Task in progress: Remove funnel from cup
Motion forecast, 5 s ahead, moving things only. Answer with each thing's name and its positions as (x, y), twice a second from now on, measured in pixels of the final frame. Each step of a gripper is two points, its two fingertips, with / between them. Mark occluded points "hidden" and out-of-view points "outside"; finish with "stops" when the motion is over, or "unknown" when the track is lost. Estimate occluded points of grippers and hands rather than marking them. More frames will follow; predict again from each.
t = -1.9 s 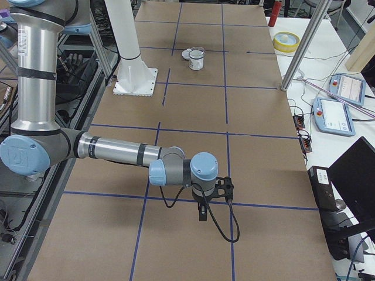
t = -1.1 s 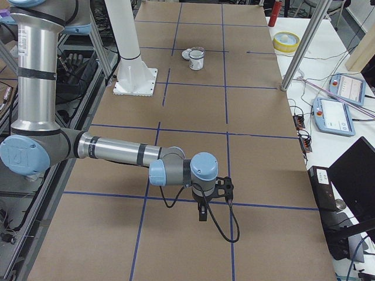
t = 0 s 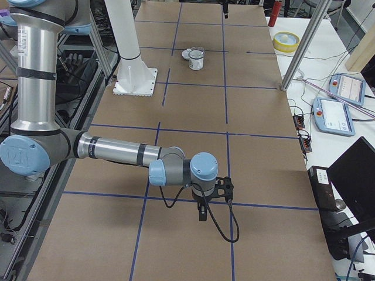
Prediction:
clear funnel: (197, 53) (197, 53) (197, 53) (197, 53) (197, 53) (199, 51) (205, 43) (215, 40) (229, 47) (242, 53) (241, 55)
robot's left gripper: (220, 27)/(221, 32) (206, 43)/(208, 48) (200, 52)/(201, 58) (198, 56)/(199, 62) (198, 59)/(198, 62) (197, 57)/(197, 57) (202, 39)/(202, 40) (227, 38)/(227, 38) (243, 45)/(243, 45) (245, 51)/(245, 51) (243, 53)/(245, 52)

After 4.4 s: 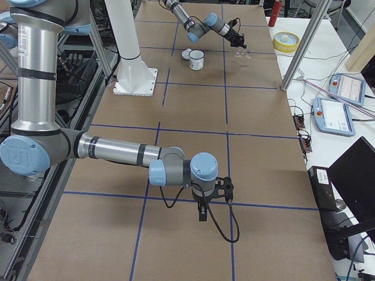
robot's left gripper: (245, 51)/(245, 50) (244, 53)/(245, 52) (242, 52)/(246, 49) (230, 45)/(237, 43) (209, 29)/(212, 32) (194, 36)/(195, 41) (193, 47)/(193, 53) (190, 50)/(190, 56) stops

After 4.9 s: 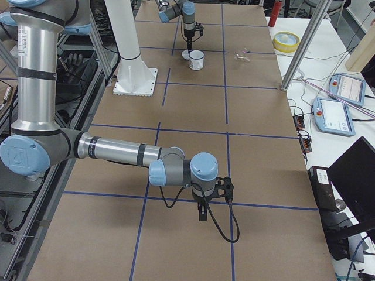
white lid with knob: (189, 54) (189, 54) (190, 50) (193, 44) (195, 37) (196, 41) (197, 47) (197, 51) stops
robot's left gripper: (189, 52)/(189, 56) (189, 52)/(189, 55) (189, 50)/(189, 53) (189, 32)/(189, 34) (195, 33)/(195, 36) (201, 44)/(202, 47) (199, 48)/(200, 50) (197, 49)/(198, 52) stops

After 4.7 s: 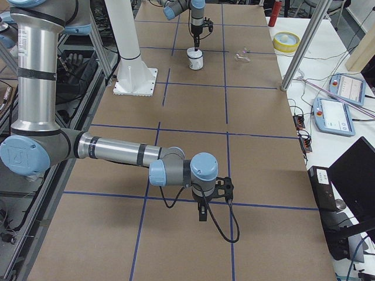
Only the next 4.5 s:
robot's left gripper: (195, 51)/(196, 54) (196, 51)/(196, 54) (196, 51)/(196, 55) (201, 42)/(202, 49) (215, 23)/(214, 29) (218, 0)/(215, 6) outside/(207, 2) stops

